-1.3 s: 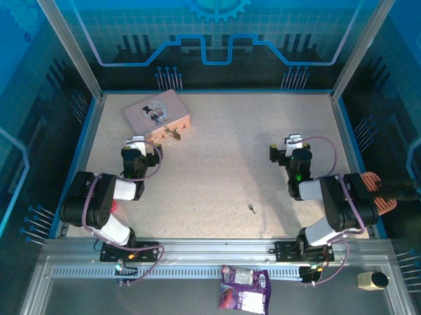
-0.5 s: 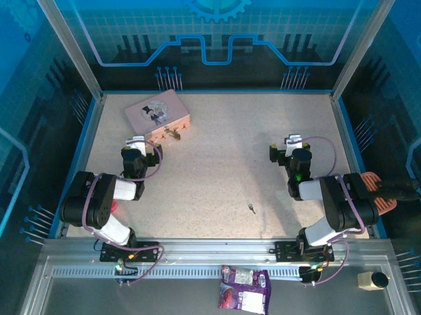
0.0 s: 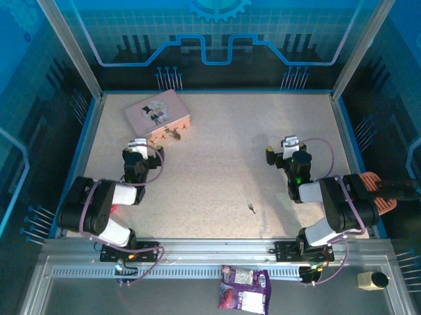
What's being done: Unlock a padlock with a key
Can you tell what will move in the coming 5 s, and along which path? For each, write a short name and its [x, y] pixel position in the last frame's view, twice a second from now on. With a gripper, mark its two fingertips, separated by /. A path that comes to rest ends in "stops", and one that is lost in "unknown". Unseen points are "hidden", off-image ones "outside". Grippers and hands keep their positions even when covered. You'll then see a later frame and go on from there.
small metal key: [251, 208] [251, 208] [251, 208] [251, 208] [251, 208] [251, 208] [249, 205] [247, 201] [246, 187] [245, 174] [244, 167]
robot's left gripper: [132, 146]/[155, 145] [126, 136]/[151, 130] [130, 157]/[150, 148] [176, 172]/[196, 178] [174, 172]/[195, 179] [176, 172]/[197, 179] [177, 173]/[198, 180] [180, 174]/[200, 182] [205, 169]/[214, 180] [222, 162]/[227, 176] [233, 164]/[237, 175]
robot's right gripper: [272, 147]/[295, 145] [271, 130]/[296, 127] [264, 150]/[286, 151] [240, 198]/[261, 194] [248, 209]/[259, 207] [249, 207]/[254, 206] [248, 207]/[250, 207] [244, 191]/[245, 191] [250, 161]/[250, 161] stops

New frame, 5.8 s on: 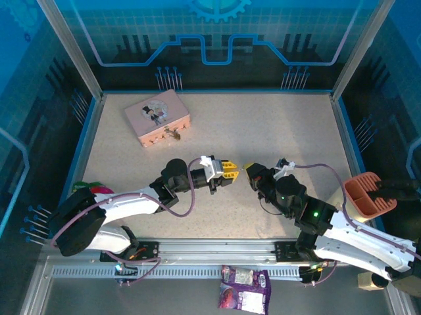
small metal key: [241, 169] [234, 169] [228, 168] [224, 190] [222, 194] [222, 193] [223, 192] [223, 191] [224, 190] stops
robot's left gripper: [237, 164]/[239, 168] [237, 166]/[237, 166] [226, 165]/[226, 165] [222, 186]/[222, 186] [221, 191]/[220, 191] [221, 189]/[221, 189] [221, 188]/[221, 188] [222, 187]/[222, 187] [222, 187]/[222, 187] [222, 187]/[222, 187] [215, 174]/[217, 183]
robot's right gripper: [247, 165]/[247, 165] [247, 164]/[247, 164] [232, 182]/[246, 165] [228, 201]/[234, 183] [224, 199]/[228, 185] [223, 195]/[225, 187] [224, 193]/[226, 187] [225, 192]/[226, 189] [225, 192]/[226, 189] [224, 191]/[225, 188] [228, 187]/[229, 186]

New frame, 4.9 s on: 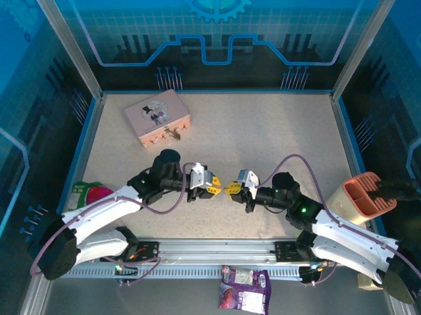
small metal key: [224, 190] [232, 185] [235, 179] [240, 180] [242, 181] [243, 180] [242, 180] [242, 182] [243, 185] [241, 183] [237, 182]
brass padlock: [175, 135] [175, 135] [175, 135] [175, 135] hidden hidden [182, 149] [193, 162] [212, 183] [209, 196] [209, 196]
pink tin box: [158, 117] [158, 117] [158, 117] [158, 117] [158, 117] [158, 117] [161, 124] [179, 137] [207, 153] [210, 163] [210, 163]
robot's left gripper: [221, 182]/[221, 187] [183, 143]/[194, 147] [168, 142]/[182, 138] [170, 143]/[180, 136] [172, 136]/[179, 129] [170, 132]/[173, 129] [176, 135]/[177, 135] [192, 151]/[193, 151] [213, 176]/[214, 176] [211, 189]/[214, 190] [198, 189]/[208, 191]
robot's right gripper: [226, 188]/[226, 188] [234, 184]/[235, 184] [238, 180]/[238, 180] [244, 182]/[245, 182] [246, 182]/[246, 182] [244, 182]/[245, 182] [247, 183]/[247, 183] [246, 184]/[246, 184] [246, 186]/[246, 186] [244, 184]/[245, 184] [240, 183]/[240, 183]

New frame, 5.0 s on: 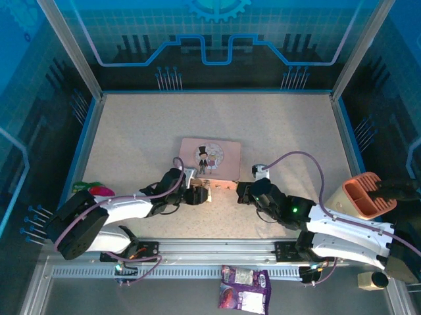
small metal key: [237, 182] [234, 185] [237, 187] [238, 190] [239, 192] [238, 190] [239, 189] [238, 187] stops
brass padlock: [209, 196] [209, 195] [208, 195] [208, 194] [218, 188] [230, 179] stops
pink tin box: [210, 163] [210, 163] [210, 163] [210, 163] [215, 159] [222, 149] [222, 144] [222, 145] [222, 146] [222, 148] [223, 150]
robot's left gripper: [198, 189]/[208, 191] [199, 191]/[208, 194] [206, 191]/[212, 192] [210, 193]/[212, 194] [219, 187]/[221, 187] [235, 175]/[236, 174] [235, 171]/[236, 170] stops
robot's right gripper: [240, 183]/[240, 183] [236, 184]/[236, 184] [240, 188]/[240, 188] [242, 191]/[242, 191] [242, 195]/[243, 195] [244, 191]/[244, 192] [242, 191]/[242, 191] [242, 188]/[242, 189] stops

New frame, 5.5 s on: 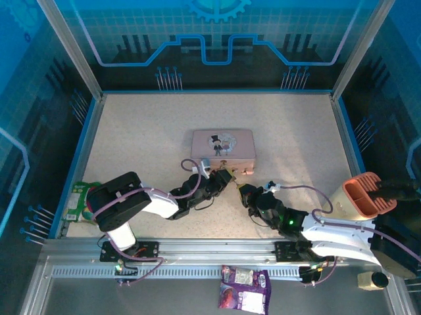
small metal key: [237, 184] [237, 184] [237, 184] [236, 184] [236, 186] [234, 187] [230, 188] [229, 188] stops
brass padlock: [231, 176] [231, 176] [231, 176] [231, 177] [230, 179] [229, 181] [225, 181] stops
robot's left gripper: [231, 172]/[232, 171] [231, 172]/[232, 171] [231, 172]/[232, 171] [233, 174]/[234, 173] [233, 174]/[234, 173] [232, 179]/[233, 178] [227, 178]/[228, 177] [225, 178]/[226, 177] stops
robot's right gripper: [240, 186]/[240, 186] [240, 185]/[240, 185] [239, 185]/[239, 185] [239, 185]/[239, 185] [238, 184]/[238, 184] [247, 177]/[251, 186] [243, 181]/[251, 180] [233, 203]/[240, 196] [230, 196]/[236, 189] [226, 192]/[231, 188] [226, 190]/[229, 187]

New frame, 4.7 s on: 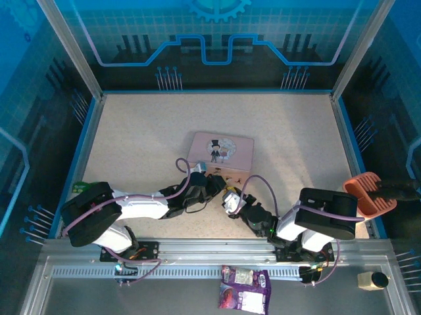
robot's left gripper: [224, 180]/[225, 178] [224, 179]/[225, 177] [224, 178]/[225, 177] [216, 178]/[223, 174] [202, 169]/[213, 165] [187, 162]/[200, 159] [178, 159]/[192, 156] [177, 155]/[191, 153] [184, 156]/[198, 154] stops
robot's right gripper: [226, 191]/[229, 187] [227, 188]/[229, 187] [227, 189]/[228, 189] [229, 190]/[229, 190] [228, 192]/[228, 192] [230, 192]/[231, 192] [229, 191]/[239, 191] [234, 181]/[244, 182] [226, 182]/[236, 182] [226, 182]/[234, 183] [226, 183]/[232, 183]

